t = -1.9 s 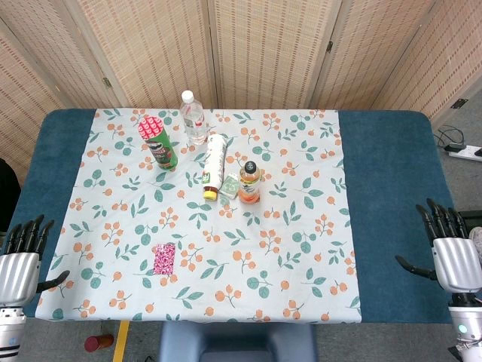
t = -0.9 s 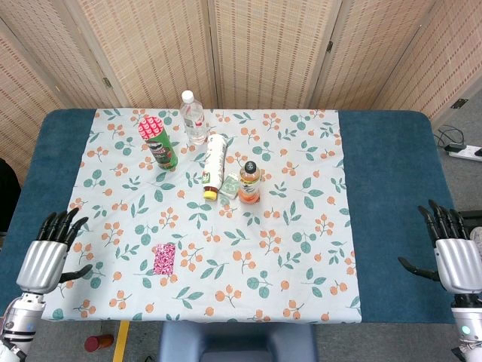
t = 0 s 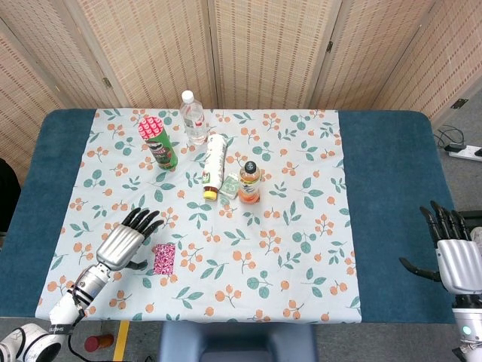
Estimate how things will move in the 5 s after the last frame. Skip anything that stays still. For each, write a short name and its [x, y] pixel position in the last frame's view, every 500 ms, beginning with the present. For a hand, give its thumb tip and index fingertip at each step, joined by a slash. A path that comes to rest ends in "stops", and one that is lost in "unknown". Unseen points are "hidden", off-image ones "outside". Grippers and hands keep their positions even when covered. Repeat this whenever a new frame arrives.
pink patterned playing card: [164, 259] [164, 259] [164, 259] [165, 256] [164, 253] [164, 253] [164, 253] [165, 244] [166, 234] [166, 229] [166, 227]
left robot hand: [147, 263]/[163, 221] [158, 268]/[178, 225] [165, 272]/[181, 228] [163, 264]/[177, 223] [158, 250]/[169, 210] [163, 265]/[177, 222] [166, 270]/[179, 225] [165, 260]/[176, 217] [167, 250]/[175, 207] [167, 244]/[174, 201] [167, 239]/[172, 197]

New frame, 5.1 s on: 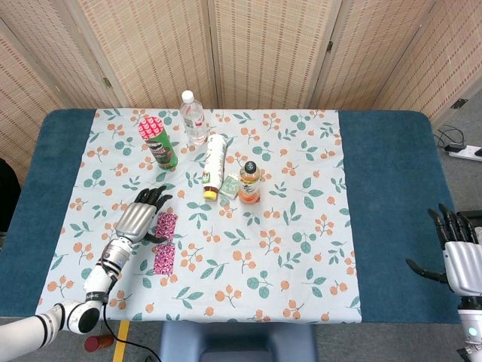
pink patterned playing card: [166, 227] [166, 227] [166, 227] [165, 227] [146, 226] [149, 227] [147, 227] [135, 228] stops
left robot hand: [167, 238]/[172, 196] [174, 229]/[173, 212] [175, 232]/[175, 221] [172, 234]/[170, 222] [154, 232]/[151, 222] [157, 235]/[156, 223] [156, 235]/[154, 224] [148, 235]/[146, 224] [155, 249]/[155, 233] [156, 268]/[163, 234] [155, 277]/[169, 239]

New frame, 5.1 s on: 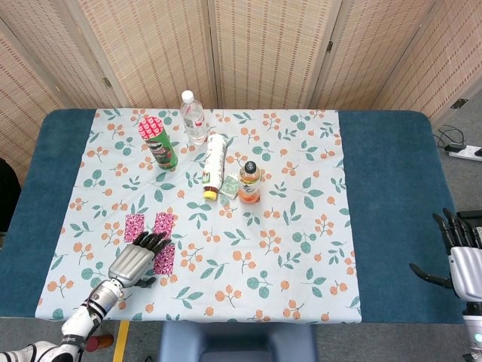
pink patterned playing card: [164, 259] [164, 259] [164, 259] [164, 259] [161, 262] [161, 262] [162, 262] [157, 256] [145, 241] [129, 227] [131, 228]
left robot hand: [155, 278]/[170, 241] [156, 276]/[170, 240] [156, 279]/[170, 243] [159, 278]/[173, 243] [157, 279]/[170, 246] [155, 278]/[168, 246] [156, 277]/[169, 245] [151, 271]/[162, 240] [138, 254]/[147, 225] [124, 240]/[131, 210] [127, 241]/[134, 211]

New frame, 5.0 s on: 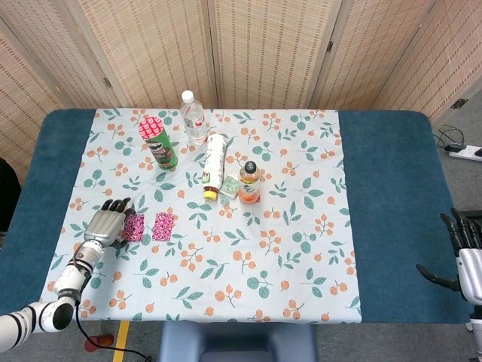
pink patterned playing card: [163, 227] [163, 227] [163, 227] [163, 227] [163, 227] [163, 227] [163, 227] [160, 227] [145, 225] [131, 227] [132, 228]
left robot hand: [127, 241]/[134, 211] [126, 242]/[133, 212] [127, 243]/[134, 211] [133, 244]/[142, 208] [150, 243]/[162, 210] [154, 243]/[166, 211] [156, 242]/[167, 211] [154, 242]/[164, 211] [137, 239]/[146, 209] [123, 241]/[130, 211] [124, 242]/[132, 212]

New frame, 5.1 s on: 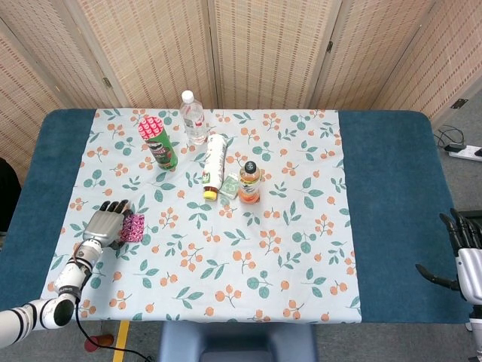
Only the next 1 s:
left robot hand: [124, 242]/[132, 212] [123, 246]/[135, 209] [120, 237]/[127, 197]

